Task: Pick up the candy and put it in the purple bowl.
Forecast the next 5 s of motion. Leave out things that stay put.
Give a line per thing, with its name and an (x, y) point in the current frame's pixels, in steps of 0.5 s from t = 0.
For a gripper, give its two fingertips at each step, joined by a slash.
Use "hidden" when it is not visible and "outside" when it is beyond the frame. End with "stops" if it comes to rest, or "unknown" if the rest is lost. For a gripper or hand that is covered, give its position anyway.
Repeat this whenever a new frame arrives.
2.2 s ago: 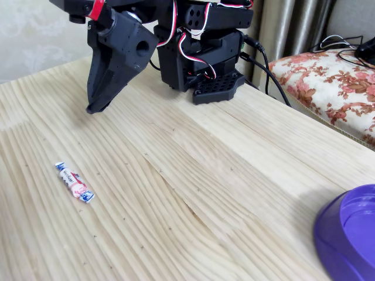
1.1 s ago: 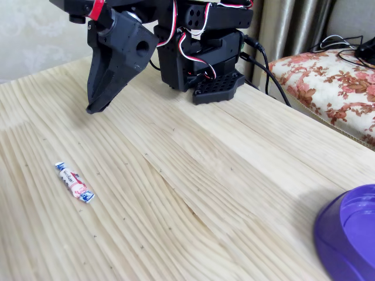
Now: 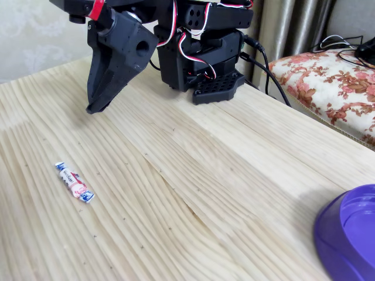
black robot gripper: (87, 110)/(91, 113) (87, 110)/(91, 113) (87, 110)/(91, 113) (87, 110)/(91, 113) (87, 110)/(91, 113) (76, 108)/(80, 111) (49, 101)/(52, 105) (22, 95)/(23, 100) (37, 119)/(41, 124) (63, 151)/(70, 156) (49, 167)/(81, 160)

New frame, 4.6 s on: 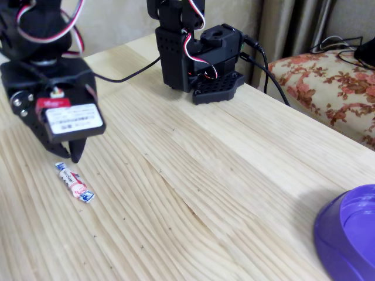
black robot gripper: (68, 157)/(76, 162) (45, 169)/(83, 160) (33, 182)/(84, 167) (29, 196)/(82, 180) (36, 197)/(89, 180) (44, 198)/(96, 181) (48, 198)/(100, 181) (50, 196)/(102, 181) (53, 193)/(104, 180) (57, 184)/(107, 170) (55, 180)/(106, 168)

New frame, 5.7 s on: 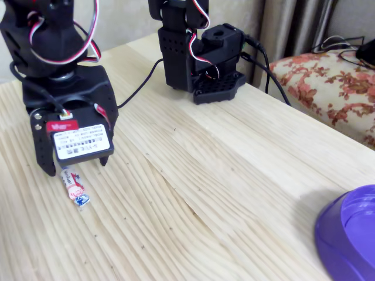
wrapped candy: (73, 184) (73, 184) (73, 184) (73, 184) (73, 184) (73, 184) (73, 184) (70, 179) (62, 166) (72, 144) (155, 85)
black robot gripper: (52, 175)/(104, 165) (53, 180)/(105, 170) (55, 186)/(107, 174) (47, 195)/(101, 181) (44, 196)/(95, 185) (47, 191)/(91, 186) (55, 186)/(89, 183) (57, 176)/(83, 177) (51, 160)/(73, 163) (61, 135)/(81, 139) (137, 75)/(162, 74)

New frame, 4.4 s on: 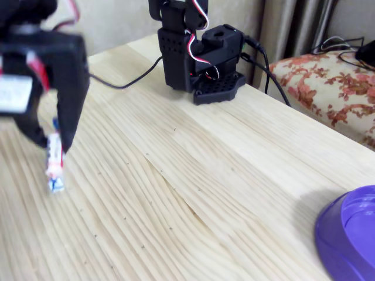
wrapped candy: (55, 156) (138, 97) (231, 56) (362, 87) hidden hidden hidden hidden (368, 245) stops
black robot gripper: (46, 146)/(65, 152) (122, 87)/(145, 87) (208, 48)/(235, 42) (334, 87)/(363, 78) outside outside outside outside (353, 108)/(368, 105) (260, 80)/(272, 79) (144, 44)/(152, 48)

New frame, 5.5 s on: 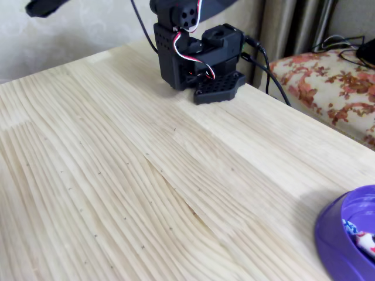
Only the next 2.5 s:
black robot gripper: (28, 9)/(32, 16) (63, 70)/(66, 74) (74, 88)/(77, 91) (78, 95)/(82, 98) (83, 101)/(87, 105) (86, 105)/(90, 108)

